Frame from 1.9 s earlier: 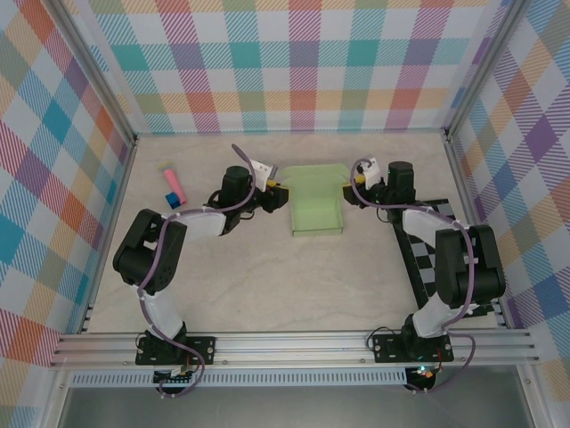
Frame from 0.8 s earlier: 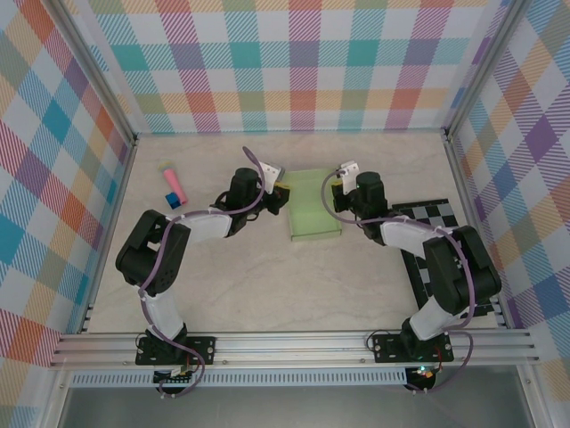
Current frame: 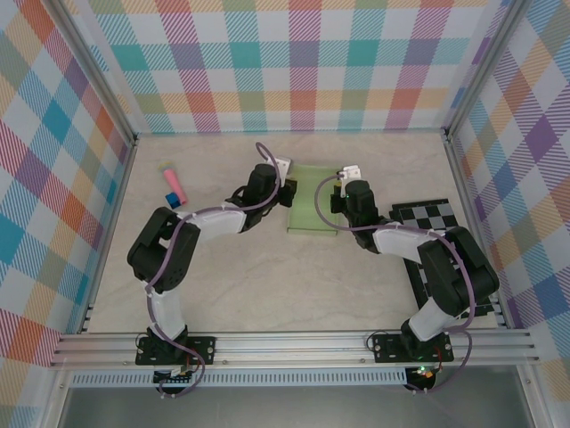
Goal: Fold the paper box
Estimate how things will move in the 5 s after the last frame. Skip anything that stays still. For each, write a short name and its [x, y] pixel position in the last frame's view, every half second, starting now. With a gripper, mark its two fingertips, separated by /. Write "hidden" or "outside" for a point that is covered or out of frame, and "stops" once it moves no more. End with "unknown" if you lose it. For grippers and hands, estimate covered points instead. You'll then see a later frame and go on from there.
robot's left gripper: [292, 182]/[295, 183] [285, 180]/[296, 183] [281, 183]/[289, 187] [282, 182]/[289, 186] [291, 186]/[291, 186] [304, 189]/[305, 189] [272, 173]/[285, 185] [278, 175]/[288, 185] [273, 174]/[283, 185] [283, 175]/[284, 175] [291, 180]/[291, 180]

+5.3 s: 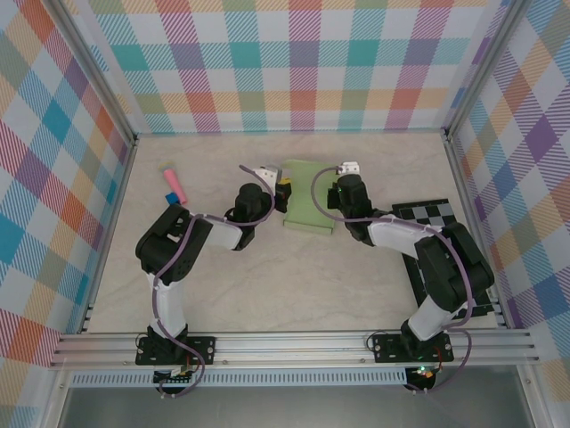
robot's left gripper: [291, 182]/[291, 182] [288, 190]/[288, 190] [290, 191]/[290, 191] [292, 194]/[295, 195] [300, 200]/[308, 205] [291, 197]/[298, 205] [255, 180]/[274, 195] [262, 159]/[281, 171] [286, 166]/[294, 176] [297, 176]/[301, 182] [298, 183]/[298, 183]
robot's right gripper: [337, 184]/[337, 184] [335, 191]/[335, 191] [334, 187]/[335, 187] [338, 194]/[338, 194] [341, 192]/[341, 192] [336, 188]/[336, 188] [334, 186]/[334, 186] [328, 184]/[328, 184] [325, 184]/[325, 184] stops

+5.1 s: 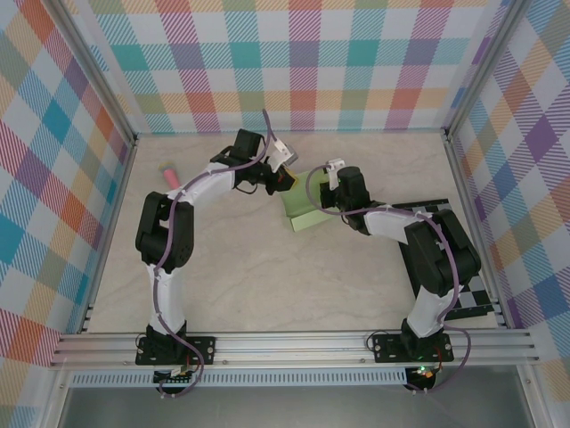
light green paper box: [308, 199] [311, 206] stops
robot's left gripper: [298, 183]/[298, 183] [298, 188]/[298, 188] [298, 189]/[298, 189] [299, 190]/[299, 190] [300, 191]/[300, 191] [300, 191]/[301, 192] [298, 195]/[300, 199] [298, 197]/[301, 205] stops
robot's right gripper: [323, 184]/[324, 184] [324, 181]/[332, 178] [324, 218]/[333, 192] [320, 247]/[316, 214] [315, 230]/[313, 199] [308, 220]/[309, 188] [306, 220]/[309, 189] [307, 220]/[309, 189] [312, 218]/[318, 187] [305, 209]/[316, 179] [303, 208]/[317, 180]

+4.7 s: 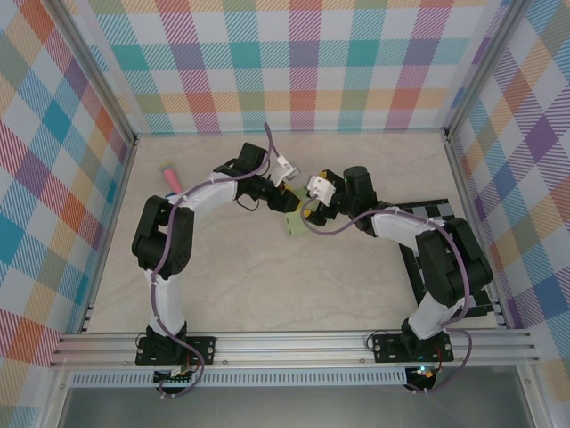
robot's left gripper: [297, 198]/[303, 205] [297, 196]/[303, 205] [296, 197]/[302, 207] [300, 203]/[304, 213] [300, 207]/[302, 218] [299, 208]/[301, 219] [299, 209]/[301, 220] [299, 208]/[301, 219] [298, 208]/[301, 219] [299, 207]/[302, 217] [300, 193]/[308, 209]
robot's right gripper: [304, 209]/[316, 181] [303, 207]/[317, 180] [303, 207]/[319, 181] [336, 195]/[360, 175] [358, 170]/[368, 167] [340, 199]/[347, 196] [332, 196]/[335, 194] [330, 196]/[331, 195] [330, 196]/[330, 196] [331, 198]/[331, 198] [338, 201]/[338, 201]

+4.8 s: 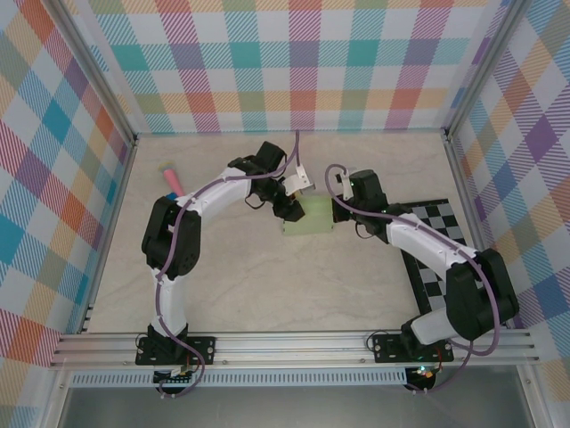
light green paper box: [308, 214] [308, 211] [308, 208] [308, 205] stops
robot's left gripper: [300, 204]/[304, 215] [283, 167]/[300, 189] [260, 185]/[274, 190] [278, 187]/[284, 193] [270, 164]/[282, 172] [272, 167]/[283, 176] [277, 173]/[286, 183] [283, 176]/[288, 185] [278, 185]/[280, 196] [274, 187]/[276, 194] [277, 189]/[277, 189]
robot's right gripper: [335, 202]/[335, 202] [341, 201]/[341, 201] [341, 201]/[341, 201] [339, 200]/[339, 200] [337, 200]/[337, 200] [337, 189]/[337, 189] stops

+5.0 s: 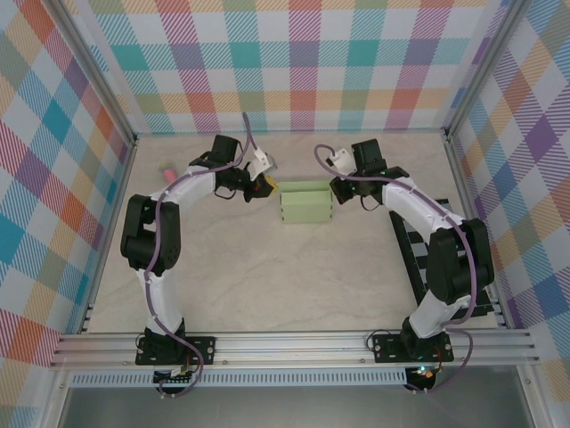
light green paper box: [306, 202] [311, 200] [313, 203] [314, 207] [315, 209] [316, 205] [318, 201] [319, 198] [323, 199] stops
robot's left gripper: [277, 189]/[277, 189] [286, 184]/[286, 184] [290, 187]/[290, 187] [290, 190]/[290, 190] [292, 195]/[292, 195] [292, 197]/[292, 197] [294, 189]/[294, 189] [295, 181]/[295, 181] [301, 182]/[301, 182] stops
robot's right gripper: [334, 186]/[334, 186] [337, 187]/[337, 187] [339, 189]/[339, 189] [338, 190]/[338, 190] [341, 197]/[341, 197] [341, 200]/[341, 200] [342, 191]/[342, 191] [335, 189]/[341, 190] [345, 183]/[362, 177] [345, 208]/[362, 188] [342, 213]/[357, 188]

